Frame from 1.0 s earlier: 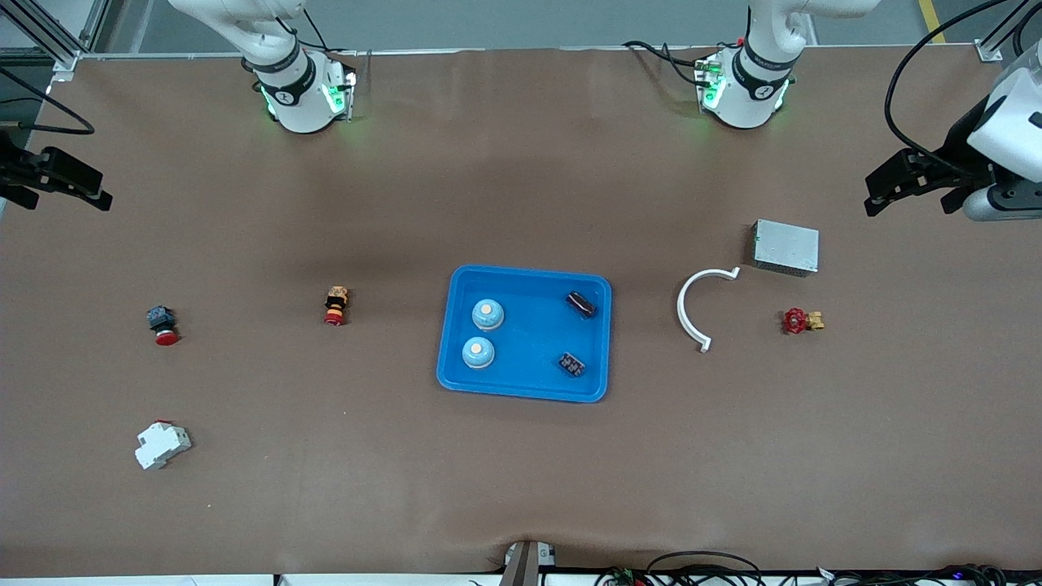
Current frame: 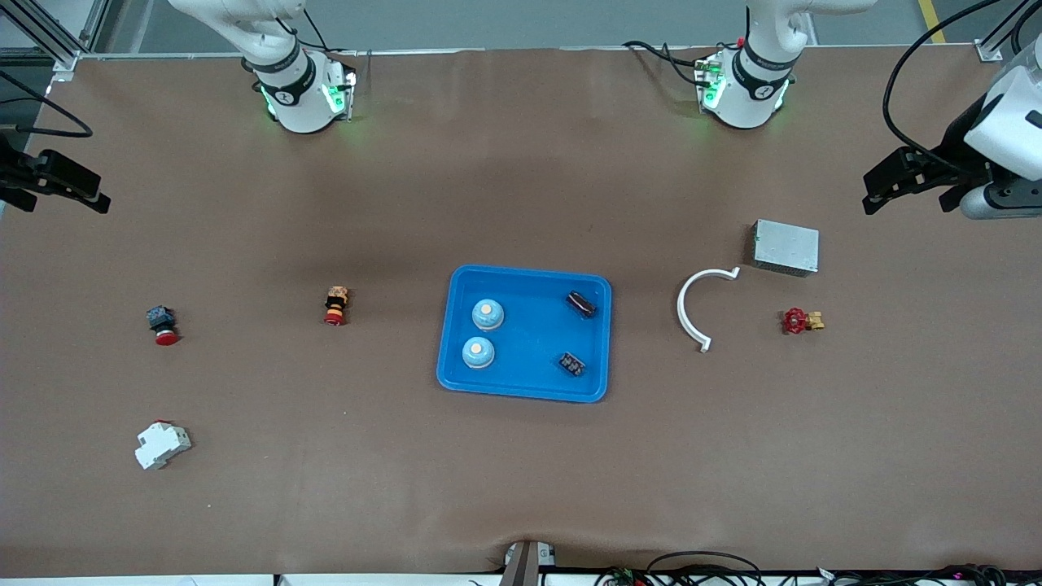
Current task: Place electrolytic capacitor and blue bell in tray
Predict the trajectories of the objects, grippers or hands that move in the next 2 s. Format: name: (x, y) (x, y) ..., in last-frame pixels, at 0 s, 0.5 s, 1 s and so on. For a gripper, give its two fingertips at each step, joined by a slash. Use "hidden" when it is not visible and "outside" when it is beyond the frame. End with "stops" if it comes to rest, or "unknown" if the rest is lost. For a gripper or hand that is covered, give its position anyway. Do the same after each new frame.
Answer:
robot's left gripper: (868, 209)/(938, 206) (870, 207)/(940, 204) (887, 208)/(957, 203) (888, 202)/(958, 197) (877, 196)/(948, 193)

